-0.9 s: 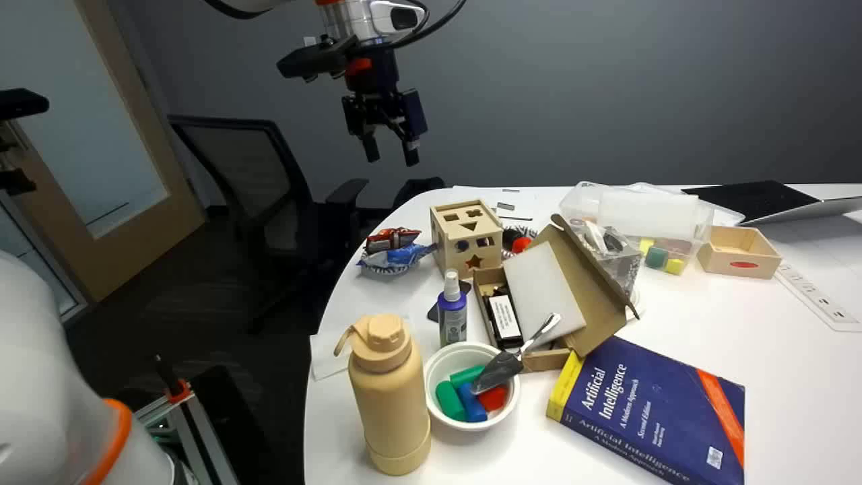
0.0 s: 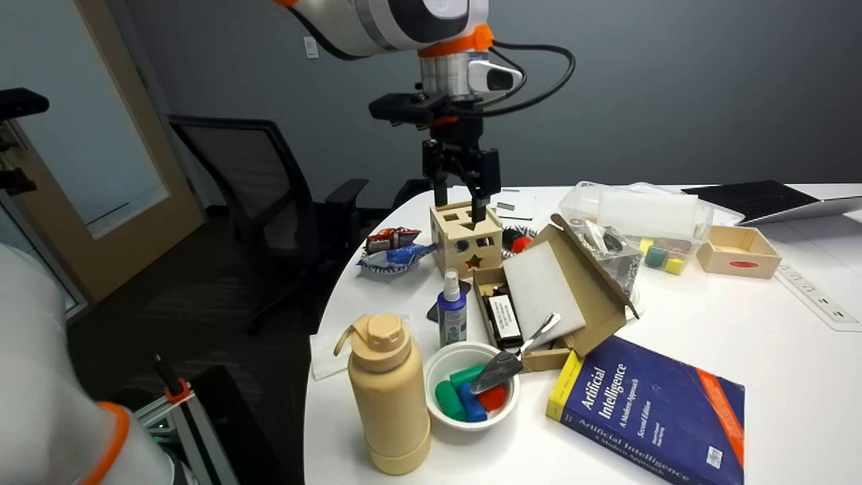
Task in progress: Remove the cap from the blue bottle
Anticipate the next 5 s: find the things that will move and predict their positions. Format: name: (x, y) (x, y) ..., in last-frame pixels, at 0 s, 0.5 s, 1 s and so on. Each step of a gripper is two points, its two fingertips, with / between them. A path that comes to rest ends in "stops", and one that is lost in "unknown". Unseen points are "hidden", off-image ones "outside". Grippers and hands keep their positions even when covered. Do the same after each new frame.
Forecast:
clear plastic bottle cap: (451, 282) (451, 282) (451, 282) (451, 282) (451, 281) (450, 280) (450, 279) (454, 267) (459, 250) (462, 238) (461, 267)
gripper: (480, 222)/(444, 208) (479, 251)/(447, 231) (461, 276)/(435, 249) (459, 280)/(435, 251) (465, 284)/(441, 255) (462, 283)/(448, 266) (459, 280)/(452, 272) (464, 276)/(458, 269) (469, 259)/(461, 252) (473, 238)/(466, 232) (465, 270)/(457, 265)

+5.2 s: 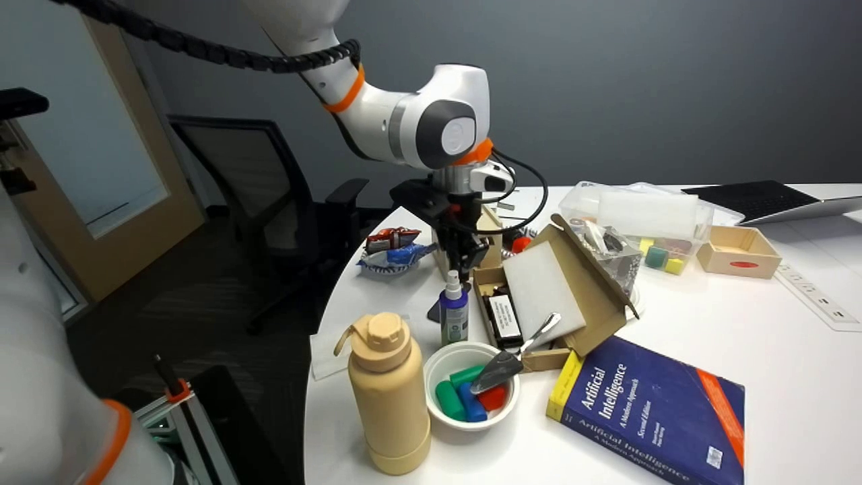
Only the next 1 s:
gripper: (464, 281)/(456, 276) (464, 310)/(457, 304) (476, 314)/(456, 299)

